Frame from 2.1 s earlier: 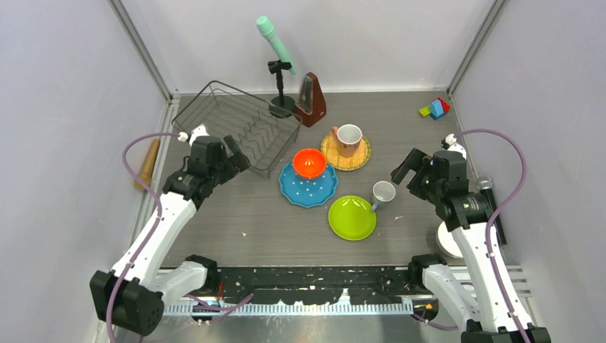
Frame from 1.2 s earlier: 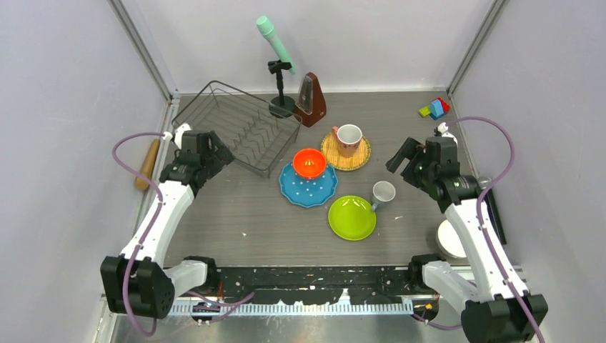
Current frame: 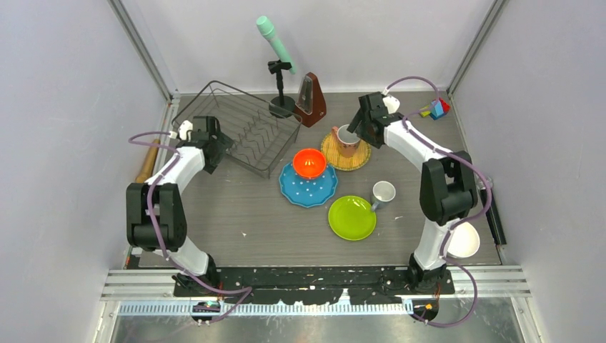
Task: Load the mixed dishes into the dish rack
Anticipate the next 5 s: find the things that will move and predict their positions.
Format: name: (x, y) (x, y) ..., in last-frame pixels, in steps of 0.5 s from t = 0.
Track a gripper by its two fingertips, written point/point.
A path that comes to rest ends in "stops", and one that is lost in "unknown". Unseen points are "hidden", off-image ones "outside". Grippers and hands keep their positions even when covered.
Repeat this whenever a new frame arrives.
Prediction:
wire dish rack: (240, 130) (238, 131) (234, 144) (231, 157) (229, 163) (230, 164) (237, 161) (249, 155) stops
pink mug: (347, 140) (347, 136) (351, 138) (356, 141) (359, 145) (361, 148) (361, 148) (359, 145) (337, 142) (329, 142) (314, 146)
orange bowl: (309, 164) (309, 164) (311, 165) (313, 167) (313, 168) (314, 168) (319, 170) (326, 172) stops
blue dotted plate: (308, 183) (308, 183) (310, 184) (313, 186) (314, 187) (315, 187) (320, 189) (328, 191) stops
green plate: (352, 218) (352, 218) (353, 218) (353, 219) (353, 219) (355, 220) (359, 225) (364, 230) stops
robot's left gripper: (216, 164)/(228, 146) (221, 153)/(222, 152) (216, 172)/(217, 171) (217, 195)/(220, 185) (208, 196)/(215, 184) (216, 194)/(216, 193) (228, 190)/(228, 189) (243, 199)/(250, 184) (230, 185)/(253, 168) (262, 181)/(273, 156) (285, 164)/(287, 134)
robot's right gripper: (353, 131)/(370, 141) (357, 138)/(360, 139) (363, 135)/(366, 136) (368, 146)/(370, 147) (370, 149)/(372, 150) (372, 150)/(375, 151) (372, 154)/(375, 155) (370, 149)/(373, 150) (347, 143)/(350, 143) (338, 140)/(340, 140) (323, 138)/(325, 137)

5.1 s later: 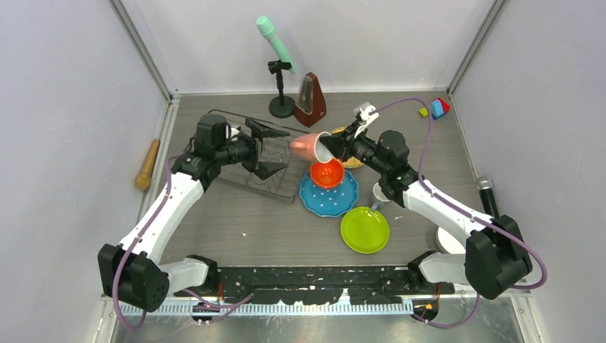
pink mug: (312, 147) (304, 143) (301, 143) (271, 134) (251, 127) (265, 131) (291, 145) (294, 154) stops
robot's left gripper: (287, 164)/(289, 134) (294, 161)/(295, 143) (299, 152)/(300, 148) (286, 150)/(287, 146) (242, 143)/(245, 141) (258, 141)/(261, 141) (279, 156)/(280, 159) (280, 160)/(281, 164) (280, 165)/(280, 169) (281, 163)/(281, 167) (267, 139)/(279, 161)
robot's right gripper: (322, 137)/(324, 136) (311, 132)/(313, 130) (308, 132)/(310, 130) (306, 136)/(321, 119) (321, 134)/(341, 121) (320, 137)/(342, 127) (302, 146)/(317, 128) (294, 165)/(300, 141) (290, 174)/(295, 149) (291, 170)/(295, 149) (288, 161)/(297, 142)

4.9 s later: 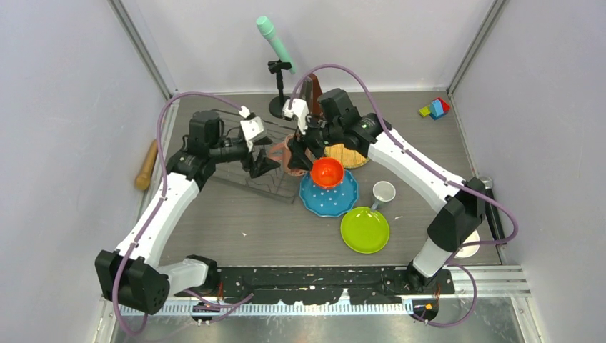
pink mug: (293, 155) (290, 153) (281, 174) (281, 179) (276, 175) (273, 172) (272, 171) (274, 171) (274, 171) (274, 172) (276, 176)
robot's left gripper: (272, 142)/(280, 164) (231, 138)/(259, 143) (216, 159)/(244, 152) (204, 171)/(232, 159) (210, 178)/(235, 166) (221, 176)/(242, 165) (238, 168)/(254, 158) (247, 170)/(260, 155) (257, 171)/(265, 159) (263, 164)/(265, 161) (265, 171)/(268, 167)
robot's right gripper: (289, 164)/(297, 144) (283, 159)/(296, 142) (274, 179)/(288, 163) (274, 185)/(287, 169) (271, 183)/(284, 166) (269, 181)/(282, 164) (268, 180)/(282, 163) (269, 179)/(282, 162) (269, 180)/(282, 163) (269, 179)/(283, 161) (273, 186)/(287, 170)

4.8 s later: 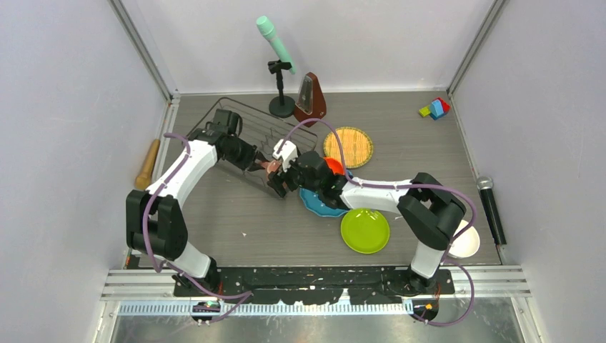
pink mug: (276, 172) (276, 179) (275, 182) (275, 181) (275, 178) (275, 176) (275, 176) (273, 180) stops
robot's left gripper: (263, 166)/(265, 163) (268, 174)/(270, 170) (265, 171)/(268, 167) (265, 169)/(268, 165) (267, 166)/(269, 162) (273, 160)/(274, 157) (276, 158)/(277, 156) (273, 163)/(274, 160) (271, 165)/(272, 162) (270, 166)/(271, 164) (253, 166)/(261, 151)
robot's right gripper: (270, 181)/(284, 164) (274, 190)/(290, 174) (266, 166)/(284, 151) (273, 181)/(289, 167) (278, 185)/(292, 171) (281, 182)/(291, 168) (280, 180)/(296, 164) (267, 171)/(289, 160) (264, 174)/(285, 165) (266, 181)/(280, 175) (269, 181)/(283, 170)

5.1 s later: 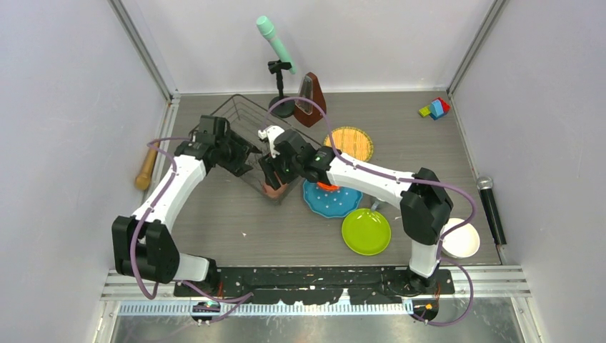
robot's left gripper: (251, 166)/(259, 152) (231, 174)/(247, 158) (230, 179)/(241, 170) (236, 179)/(238, 177) (236, 179)/(238, 177) (232, 184)/(234, 183) (234, 189)/(234, 188) (233, 192)/(243, 179) (231, 176)/(247, 167) (244, 172)/(260, 166) (253, 173)/(268, 169)
robot's right gripper: (269, 181)/(283, 170) (271, 182)/(281, 167) (268, 182)/(277, 165) (268, 182)/(275, 165) (269, 187)/(279, 167) (270, 180)/(286, 161) (319, 133)/(343, 132) (361, 140)/(381, 149) (352, 172)/(367, 173) (343, 170)/(357, 172) (342, 172)/(345, 173)

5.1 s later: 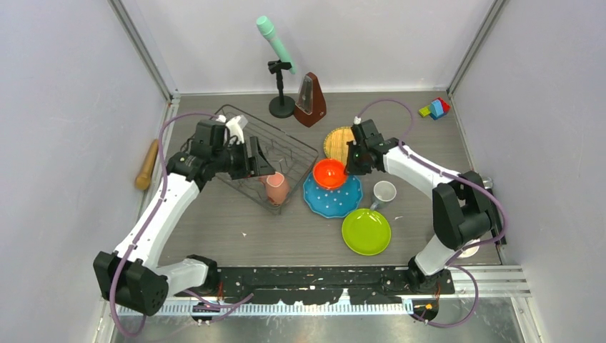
orange bowl: (330, 173) (336, 160) (328, 153) (322, 147) (319, 143) (305, 140) (237, 122) (221, 124) (230, 127) (229, 130) (235, 139)
robot's left gripper: (259, 173)/(274, 171) (277, 167)/(296, 164) (298, 151)/(313, 145) (301, 150)/(314, 143) (304, 149)/(312, 143) (292, 147)/(302, 141) (223, 122)/(245, 123) (214, 121)/(230, 131) (226, 123)/(237, 135) (227, 124)/(237, 137) (228, 132)/(244, 150)
robot's right gripper: (346, 173)/(347, 173) (358, 156)/(359, 156) (345, 146)/(346, 146) (338, 140)/(339, 140) (334, 138)/(335, 138) (328, 135)/(343, 134) (336, 132)/(353, 131) (340, 131)/(358, 130) (342, 133)/(359, 132) stops

